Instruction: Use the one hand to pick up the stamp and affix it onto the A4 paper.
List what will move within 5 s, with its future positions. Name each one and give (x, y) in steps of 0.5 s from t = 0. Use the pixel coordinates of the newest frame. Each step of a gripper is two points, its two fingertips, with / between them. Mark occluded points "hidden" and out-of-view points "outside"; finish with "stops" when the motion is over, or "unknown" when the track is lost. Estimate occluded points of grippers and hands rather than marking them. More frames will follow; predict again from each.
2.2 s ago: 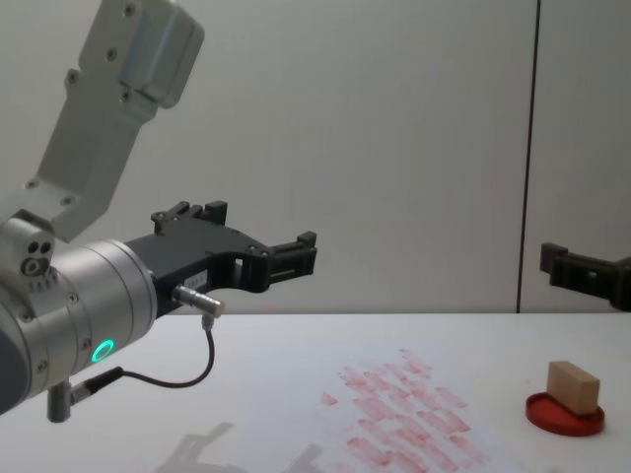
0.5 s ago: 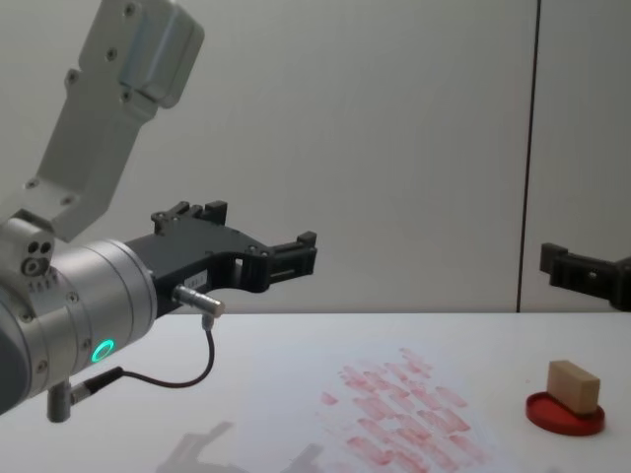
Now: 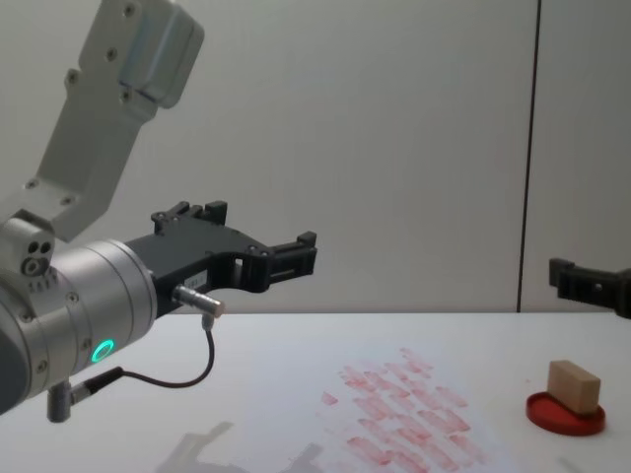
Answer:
wooden block stamp: (573, 387) (573, 387) (573, 387) (576, 390) (579, 393) (583, 395) (558, 358) (533, 320) (509, 283) (453, 332) (415, 357)
right gripper: (555, 272)/(629, 257) (563, 315)/(629, 298) (562, 358)/(629, 337) (565, 369)/(619, 353) (568, 380)/(606, 369) (571, 391)/(594, 384) (547, 353)/(570, 347) (523, 315)/(546, 309) (499, 277)/(523, 271) (443, 330)/(463, 324) (404, 355)/(425, 349)

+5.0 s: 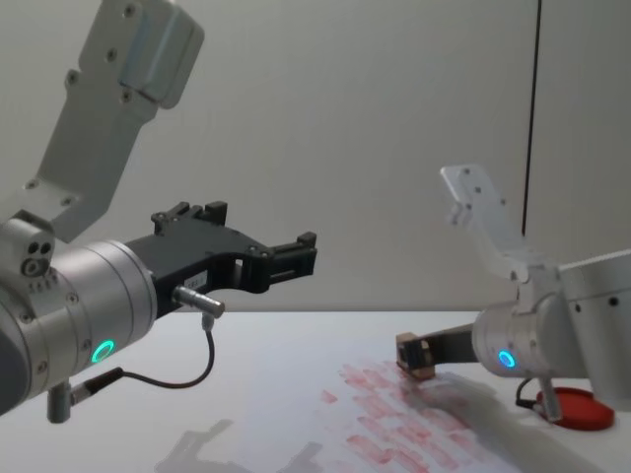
wooden block stamp: (415, 357) (413, 364) (411, 356) (411, 326) (416, 281) (454, 212) (506, 234) (546, 313) (567, 378) stops
right gripper: (404, 355)/(425, 349) (401, 362)/(422, 356) (400, 355)/(421, 349) (401, 329)/(421, 323) (406, 287)/(426, 280) (441, 217)/(463, 211) (493, 240)/(516, 234) (533, 318)/(556, 311) (550, 386)/(583, 376) (538, 359)/(603, 344) (533, 303)/(619, 286)

